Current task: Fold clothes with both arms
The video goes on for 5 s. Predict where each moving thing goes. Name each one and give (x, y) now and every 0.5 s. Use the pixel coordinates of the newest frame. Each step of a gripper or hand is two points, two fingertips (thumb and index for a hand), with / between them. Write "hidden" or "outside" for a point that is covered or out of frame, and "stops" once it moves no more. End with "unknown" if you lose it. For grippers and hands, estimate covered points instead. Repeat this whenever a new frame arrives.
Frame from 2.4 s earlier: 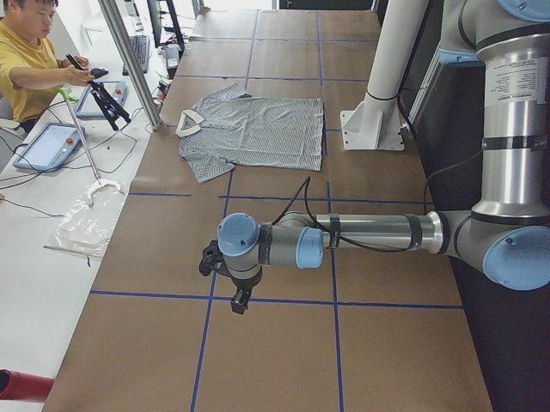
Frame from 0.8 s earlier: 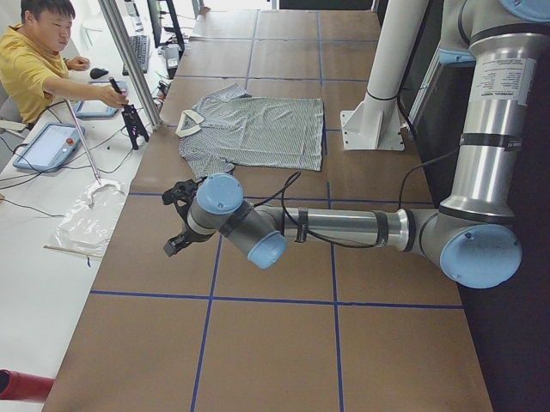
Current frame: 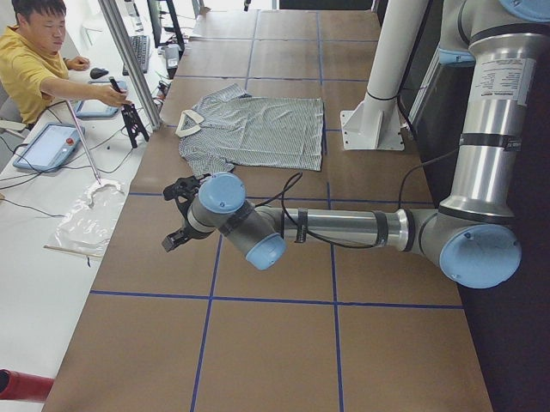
hand on the left: (122, 93)/(130, 102) (123, 106)/(128, 117) (125, 120)/(126, 132) (107, 127)/(107, 137) (70, 126)/(72, 134) (33, 125)/(36, 131) stops
hand on the right: (82, 68)/(89, 64) (82, 68)/(89, 64) (82, 68)/(89, 64) (78, 70)/(84, 68) (70, 75)/(72, 76) (62, 79)/(61, 85) stops
robot's right gripper: (247, 13)/(247, 9) (233, 49)/(236, 43) (228, 68)/(230, 64) (231, 78)/(233, 74) (235, 84)/(236, 79) (236, 87)/(238, 82) (236, 88)/(238, 83) (237, 86)/(237, 85) (236, 86)/(236, 86) (230, 88)/(230, 87) (230, 101)/(230, 101)

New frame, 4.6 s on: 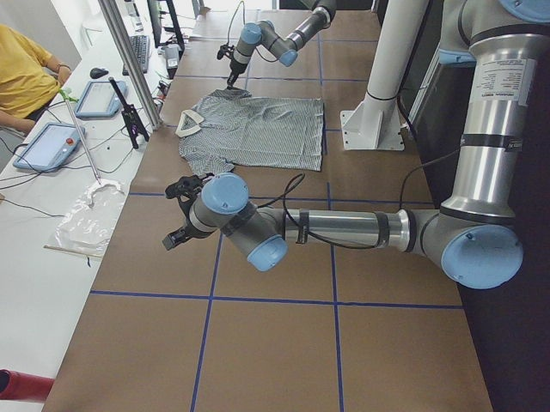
hand on the left: (33, 125)/(36, 131) (33, 125)/(36, 131) (33, 125)/(36, 131) (33, 125)/(36, 131) (32, 126)/(35, 132) (32, 126)/(34, 132) (28, 132)/(29, 139) (22, 141)/(23, 148) (20, 145)/(20, 153) stops
robot's left gripper: (173, 244)/(202, 229) (173, 244)/(202, 229) (174, 244)/(202, 229) (173, 242)/(201, 227) (166, 209)/(193, 195) (179, 179)/(197, 161) (185, 168)/(196, 152) (196, 173)/(201, 161) (202, 179)/(204, 170) (201, 182)/(204, 173) (200, 184)/(203, 175)
robot's right gripper: (230, 90)/(230, 90) (229, 102)/(229, 102) (226, 107)/(227, 107) (220, 108)/(228, 101) (208, 75)/(214, 65) (223, 34)/(223, 26) (239, 13)/(237, 8) (243, 12)/(241, 6) stops

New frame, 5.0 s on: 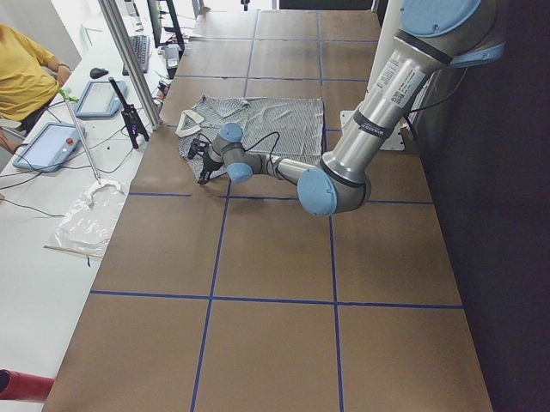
reacher stick with green handle: (85, 146) (85, 146) (85, 146) (85, 146) (85, 146) (85, 146) (85, 146) (83, 143) (82, 140) (77, 129) (49, 58)
hand on the left: (19, 144)/(19, 153) (15, 147)/(15, 154) (26, 134)/(24, 142) (36, 119)/(36, 126) (46, 105)/(49, 109) (55, 95)/(60, 98) (65, 84)/(72, 86) (66, 86)/(73, 89) (66, 90)/(72, 94) (65, 91)/(72, 96) (60, 81)/(67, 84)
hand on the right: (62, 79)/(60, 85) (62, 79)/(60, 85) (62, 79)/(60, 85) (64, 77)/(63, 83) (67, 74)/(66, 79) (70, 73)/(73, 74) (73, 71)/(79, 69) stops
robot's left gripper: (200, 184)/(203, 175) (201, 179)/(201, 178) (201, 166)/(201, 166) (207, 142)/(207, 142) (217, 129)/(217, 129) (220, 126)/(221, 122) (227, 129)/(235, 117) (246, 140)/(255, 126) (274, 158)/(280, 142) (302, 167)/(302, 158) (313, 170)/(314, 162)
robot's right gripper: (247, 13)/(244, 7) (247, 13)/(244, 7) (247, 13)/(244, 7) (247, 13)/(244, 7) (247, 13)/(244, 7) (246, 12)/(244, 7) (249, 23)/(249, 17) (275, 57)/(277, 50) (307, 83)/(309, 76) stops

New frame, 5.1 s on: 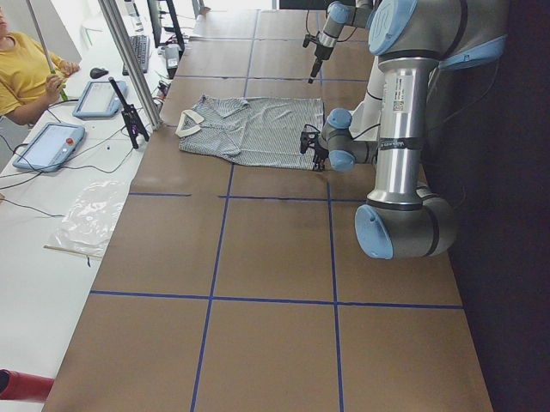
reacher stick with green handle: (41, 39) (72, 39) (82, 41) (90, 43) (95, 45) (95, 45) stops
hand on the left: (58, 78)/(65, 81) (60, 76)/(66, 79) (63, 78)/(71, 81) (67, 80)/(76, 82) (68, 82)/(77, 84) (67, 82)/(73, 86) (65, 81)/(71, 85) stops
robot's right gripper: (310, 84)/(313, 77) (310, 84)/(313, 77) (310, 84)/(313, 77) (310, 84)/(313, 77) (310, 84)/(313, 77) (310, 84)/(313, 77) (310, 84)/(313, 77) (310, 84)/(313, 77) (310, 86)/(313, 80) (315, 95)/(318, 89) (323, 102)/(325, 96)

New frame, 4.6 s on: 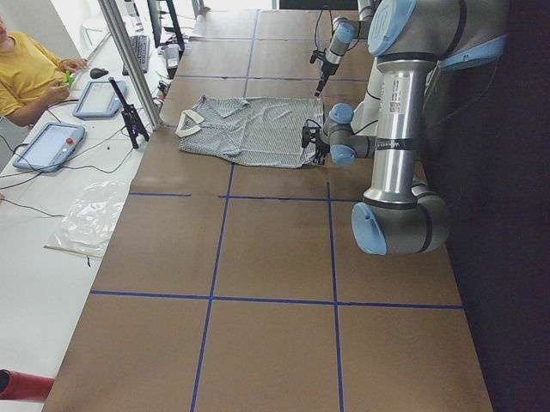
striped polo shirt: (252, 131) (252, 131) (252, 131) (252, 131) (252, 131) (252, 131) (252, 130) (257, 127) (261, 124) (257, 125) (248, 126)
hand on the left: (64, 81)/(70, 87) (61, 77)/(69, 83) (58, 73)/(67, 80) (56, 70)/(65, 77) (54, 71)/(64, 78) (53, 72)/(63, 79) (50, 70)/(58, 76) (36, 52)/(37, 54) (22, 34)/(16, 33) (17, 28)/(9, 25) (17, 28)/(9, 25)
robot's left gripper: (315, 162)/(315, 161) (312, 160)/(312, 160) (310, 160)/(310, 160) (310, 159)/(310, 159) (310, 159)/(310, 159) (310, 159)/(310, 159) (309, 158)/(309, 157) (326, 126)/(326, 126) (331, 110)/(331, 110) (292, 107)/(292, 107) (257, 107)/(257, 107)
robot's right gripper: (316, 97)/(319, 91) (323, 102)/(325, 97) (320, 102)/(321, 97) (317, 101)/(318, 97) (316, 105)/(317, 100) (316, 104)/(317, 101) (316, 100)/(316, 100) (324, 78)/(324, 78) (326, 57)/(326, 57) (301, 49)/(301, 49) (276, 61)/(276, 61)

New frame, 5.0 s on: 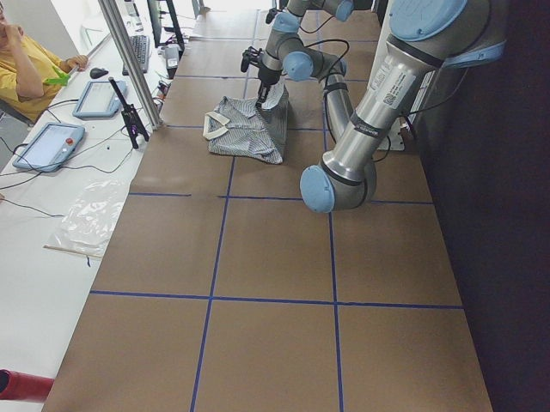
striped polo shirt: (248, 126) (247, 127) (246, 128) (245, 128) (245, 128) (245, 128) (245, 128) (245, 128) (245, 128) (240, 138) (235, 148)
hand on the left: (17, 28)/(9, 25) (19, 29)/(10, 26) (20, 30)/(11, 27) (26, 39)/(20, 37) (36, 56)/(35, 56) (45, 73)/(51, 75) stops
robot's left gripper: (258, 107)/(258, 107) (234, 122)/(234, 122) (220, 139)/(220, 139) (218, 149)/(218, 148) (224, 152)/(230, 141) (253, 160)/(261, 145) (272, 165)/(275, 156) (275, 163)/(277, 157) (275, 160)/(275, 160) (249, 169)/(250, 169) (200, 182)/(200, 182)
robot's right gripper: (277, 61)/(277, 61) (251, 74)/(251, 74) (239, 86)/(239, 85) (239, 90)/(239, 89) (237, 92)/(240, 85) (237, 88)/(240, 78) stops

